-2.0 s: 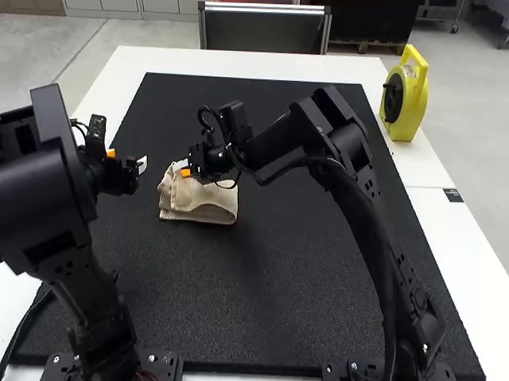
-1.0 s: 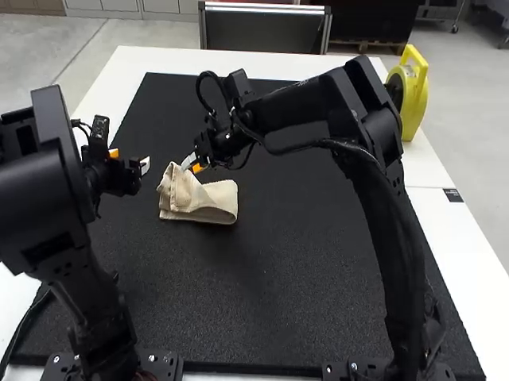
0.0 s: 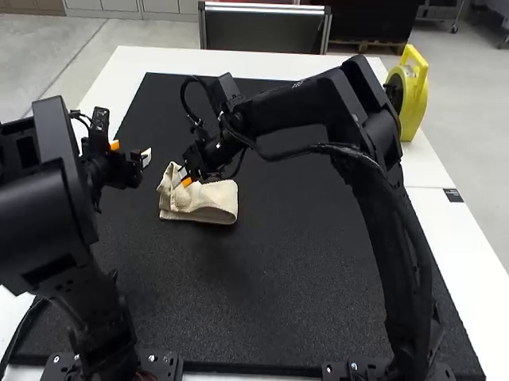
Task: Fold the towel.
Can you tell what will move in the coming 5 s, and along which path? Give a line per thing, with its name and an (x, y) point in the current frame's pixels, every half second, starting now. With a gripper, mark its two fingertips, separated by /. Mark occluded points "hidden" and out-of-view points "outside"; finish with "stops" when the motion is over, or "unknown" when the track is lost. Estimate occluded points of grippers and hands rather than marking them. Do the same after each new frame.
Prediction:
robot's left gripper: (118, 144)/(148, 148) (118, 145)/(148, 148) (118, 145)/(148, 148) (116, 141)/(147, 144) (116, 141)/(147, 144) (117, 141)/(148, 144) (117, 142)/(148, 145) (117, 142)/(148, 145) (125, 140)/(155, 143) stops
robot's right gripper: (173, 179)/(183, 175) (172, 203)/(182, 197) (165, 188)/(175, 183) (164, 197)/(174, 190) (169, 194)/(171, 193) (173, 191)/(173, 191) (167, 169)/(167, 169) (188, 155)/(188, 155) (200, 159)/(200, 159) (205, 179)/(205, 179) (199, 178)/(199, 178)

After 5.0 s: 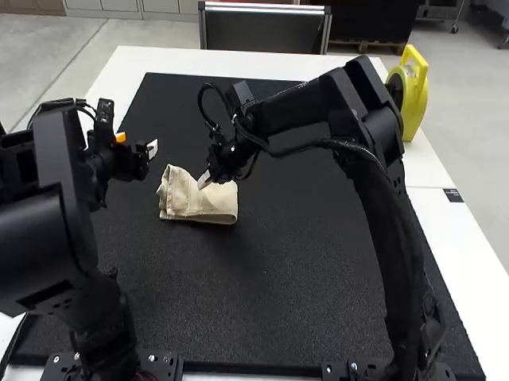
robot's left gripper: (124, 136)/(154, 139) (124, 137)/(155, 140) (125, 138)/(155, 141) (124, 138)/(155, 141) (124, 138)/(154, 140) (124, 138)/(154, 140) (124, 138)/(154, 140) (124, 139)/(154, 141) (124, 139)/(154, 141) (132, 124)/(164, 128) (169, 96)/(202, 102)
robot's right gripper: (199, 178)/(199, 178) (196, 181)/(196, 181) (193, 189)/(193, 189) (193, 199)/(193, 199) (186, 194)/(186, 194) (179, 192)/(179, 192) (171, 192)/(171, 192) (168, 175)/(168, 175) (168, 161)/(168, 161) (200, 78)/(219, 80) (262, 69)/(285, 72)

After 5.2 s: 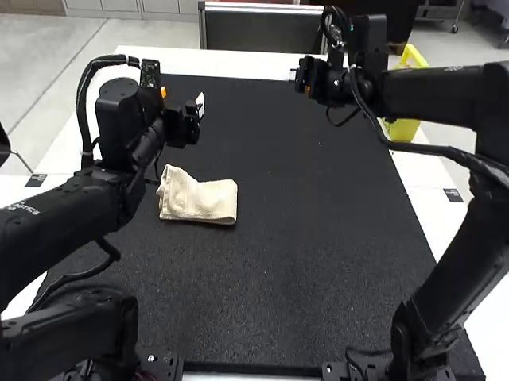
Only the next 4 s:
robot's left gripper: (164, 92)/(199, 93) (133, 96)/(174, 97) (110, 95)/(158, 100) (107, 90)/(157, 95) (115, 88)/(163, 97) (117, 92)/(165, 102) (120, 112)/(166, 119) (128, 147)/(170, 151) (132, 160)/(172, 163)
robot's right gripper: (288, 71)/(312, 75) (318, 111)/(345, 116) (328, 111)/(356, 114) (336, 111)/(367, 113) (360, 100)/(396, 100) (377, 123)/(419, 120) (378, 140)/(423, 135) (361, 182)/(400, 175) (361, 182)/(400, 176)

